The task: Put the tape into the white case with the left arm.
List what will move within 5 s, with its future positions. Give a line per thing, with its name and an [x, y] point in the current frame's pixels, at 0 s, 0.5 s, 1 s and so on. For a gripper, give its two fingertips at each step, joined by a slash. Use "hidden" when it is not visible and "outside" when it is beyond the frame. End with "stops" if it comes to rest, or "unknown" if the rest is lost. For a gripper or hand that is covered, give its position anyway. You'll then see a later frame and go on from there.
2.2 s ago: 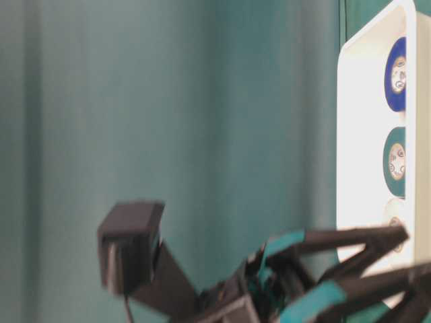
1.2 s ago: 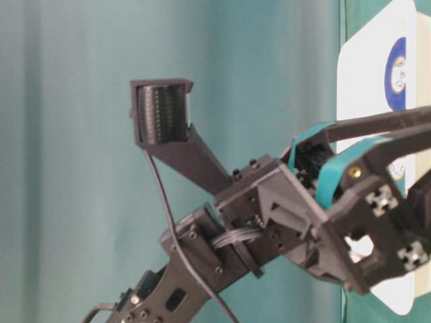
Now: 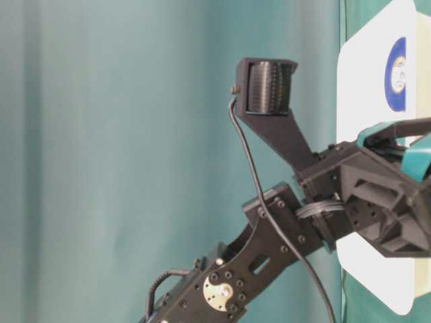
yellow tape roll: hidden hidden hidden [414, 179] [369, 167] [346, 165] [357, 161] [375, 157] [378, 156] stops
black robot gripper: [430, 135]/[430, 147] [430, 138]/[430, 146] [429, 145]/[430, 150] [408, 167]/[415, 171] [358, 166]/[361, 168] [341, 164]/[343, 165] [341, 163]/[344, 165] [346, 162]/[350, 166] [328, 196]/[336, 203] [300, 273]/[325, 291] outside

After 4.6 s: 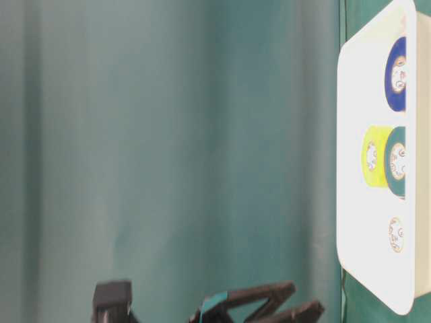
black robot gripper: [294, 287]/[323, 308] outside outside outside outside outside outside [423, 240]/[430, 294] [430, 193]/[430, 257] [430, 192]/[430, 243] [430, 205]/[430, 245]

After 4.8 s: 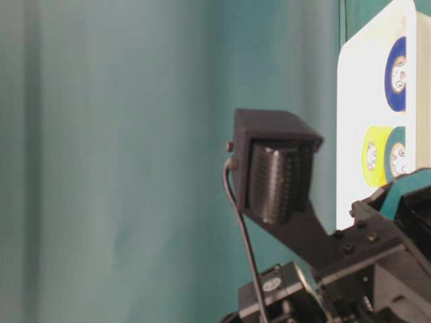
red tape roll: hidden hidden hidden hidden [393, 254] [343, 232] [356, 230] [368, 228] [374, 227] stops
black robot gripper: [430, 195]/[430, 239] [430, 219]/[430, 253] [430, 243]/[430, 267] [420, 249]/[424, 263] [381, 239]/[389, 246] [333, 227]/[337, 230] [342, 227]/[347, 230] [351, 227]/[356, 231] [339, 246]/[356, 255] [315, 295]/[346, 316] outside

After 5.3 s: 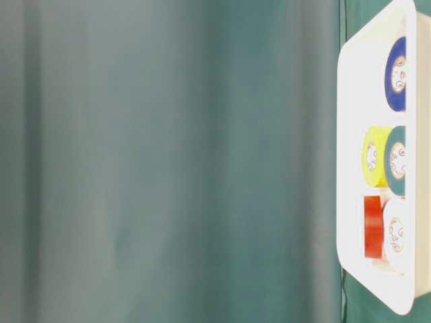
black robot gripper: outside outside outside [339, 288]/[371, 315] [361, 172]/[403, 181] [393, 48]/[426, 44] [413, 16]/[430, 13] [430, 0]/[430, 0] [430, 0]/[430, 0] [417, 0]/[419, 0] [387, 9]/[391, 8]

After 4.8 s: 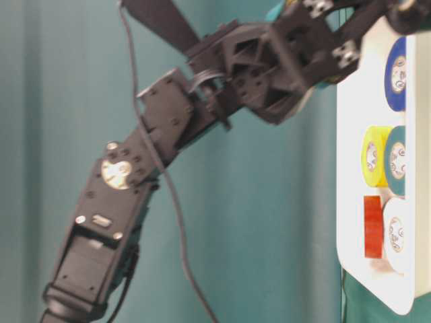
black tape roll: [412, 1] [381, 24] [351, 75] [365, 90] [378, 99] stops
black robot gripper: [400, 0]/[404, 0] [371, 22]/[374, 20] [343, 79]/[346, 79] [340, 92]/[345, 92] [337, 95]/[343, 94] [321, 141]/[328, 144] [289, 206]/[310, 215] [272, 267]/[295, 282] [263, 314]/[286, 322] outside outside

